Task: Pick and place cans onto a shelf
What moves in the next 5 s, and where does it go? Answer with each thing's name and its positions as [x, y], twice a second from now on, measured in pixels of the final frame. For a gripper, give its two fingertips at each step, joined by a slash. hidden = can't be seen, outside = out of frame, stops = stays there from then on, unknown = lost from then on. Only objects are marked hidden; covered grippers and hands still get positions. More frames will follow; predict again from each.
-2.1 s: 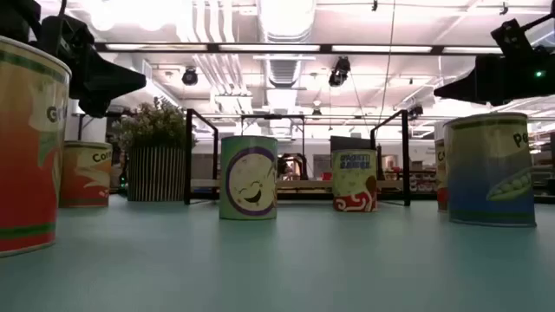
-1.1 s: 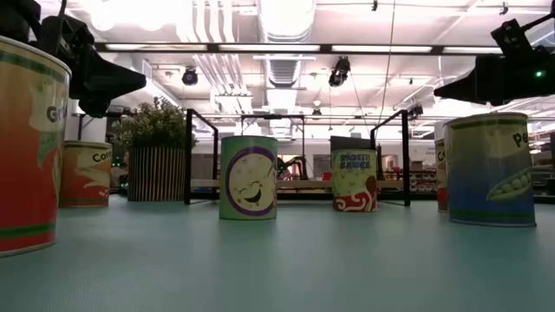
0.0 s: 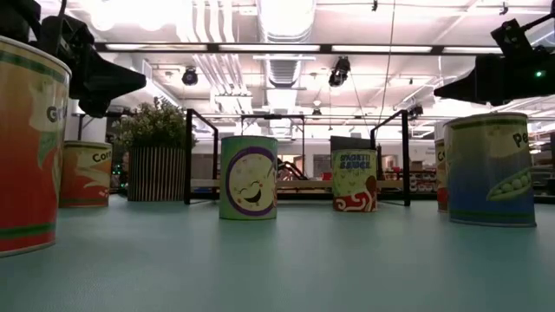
robot's left gripper: [147, 85]/[146, 83] [147, 85]/[146, 83] [147, 85]/[146, 83] [147, 85]/[146, 83] [147, 85]/[146, 83] [144, 40]/[142, 35] outside outside outside [235, 33]/[233, 27] [241, 105]/[235, 96]
robot's right gripper: [434, 99]/[434, 99] [434, 99]/[434, 99] [434, 99]/[434, 99] [434, 99]/[434, 99] [433, 98]/[433, 98] [430, 71]/[430, 71] [431, 40]/[431, 40] [427, 4]/[427, 4] outside stops

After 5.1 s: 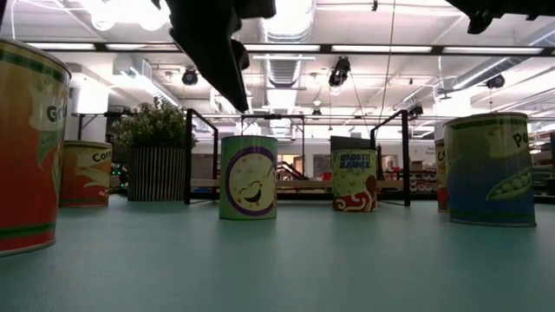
green chicken soup can: [248, 178] [248, 178] [249, 177] [249, 176] [248, 177] [247, 176] [260, 137] [263, 122] [259, 136] [258, 149] [257, 159]
robot's left gripper: [245, 110]/[238, 102] [257, 127]/[249, 123] [258, 144]/[249, 140] [262, 139]/[252, 135] [263, 145]/[252, 143] [261, 159]/[249, 160] [273, 116]/[251, 116] [278, 110]/[265, 113] [263, 130]/[258, 129] [264, 150]/[258, 151] [264, 152]/[257, 153]

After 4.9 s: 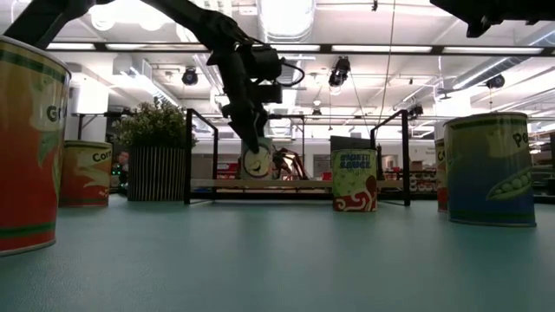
green chicken soup can: [257, 159] [256, 159] [256, 159] [251, 159] [245, 159] [241, 160] stops
robot's left gripper: [264, 152]/[257, 153] [258, 141]/[251, 143] [262, 131]/[259, 132] [258, 139]/[258, 139] [240, 144]/[240, 144] [247, 131]/[247, 131] [243, 147]/[243, 147] [241, 147]/[241, 147] [240, 146]/[240, 146] [241, 152]/[241, 152] [239, 151]/[239, 151]

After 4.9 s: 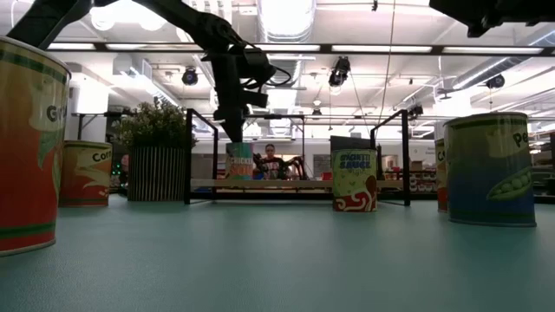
robot's left gripper: [239, 152]/[239, 152] [238, 150]/[238, 150] [254, 109]/[254, 109] [269, 21]/[269, 21] [228, 10]/[228, 10] [211, 0]/[211, 0] [215, 6]/[215, 6] stops
robot's right gripper: [417, 16]/[417, 16] [417, 16]/[417, 16] [417, 16]/[417, 16] [414, 18]/[414, 18] [386, 18]/[386, 18] [419, 35]/[419, 35] [478, 50]/[478, 50] [484, 76]/[484, 76] [490, 88]/[473, 102] [510, 111]/[480, 126] [504, 88]/[475, 112]

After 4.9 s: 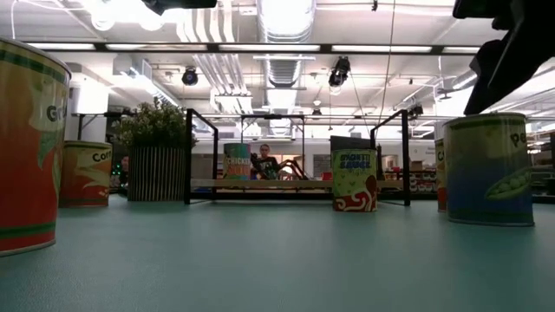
blue peas can: [487, 170] [488, 170] [488, 169] [444, 109] [353, 49] [294, 87] [280, 132] [279, 155] stops
robot's left gripper: [216, 4]/[216, 4] [216, 4]/[216, 4] [216, 4]/[216, 4] [214, 16]/[214, 16] [204, 31]/[204, 31] [183, 7]/[183, 7] [180, 4]/[180, 4] stops
robot's right gripper: [501, 84]/[475, 110] [509, 112]/[477, 127] [503, 131]/[478, 138] [454, 61]/[438, 87] [346, 5]/[353, 34] [291, 68]/[308, 78] [274, 114]/[292, 119] [273, 137]/[292, 140] [273, 141]/[294, 143] [271, 126]/[292, 130] [276, 114]/[286, 118]

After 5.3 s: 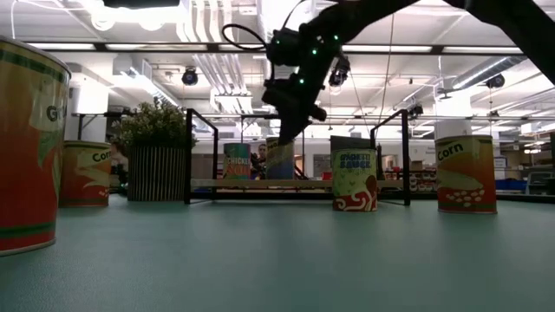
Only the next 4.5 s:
robot's left gripper: [180, 4]/[180, 4] [180, 4]/[180, 4] [180, 4]/[180, 4] [180, 4]/[180, 4] [181, 1]/[181, 1] outside outside outside outside outside
robot's right gripper: [286, 141]/[287, 141] [280, 142]/[281, 142] [283, 142]/[283, 142] [283, 142]/[283, 142] [274, 121]/[274, 121] [266, 51]/[266, 51] [290, 63]/[290, 63] [298, 53]/[298, 54] [332, 49]/[332, 49] [339, 10]/[339, 11]

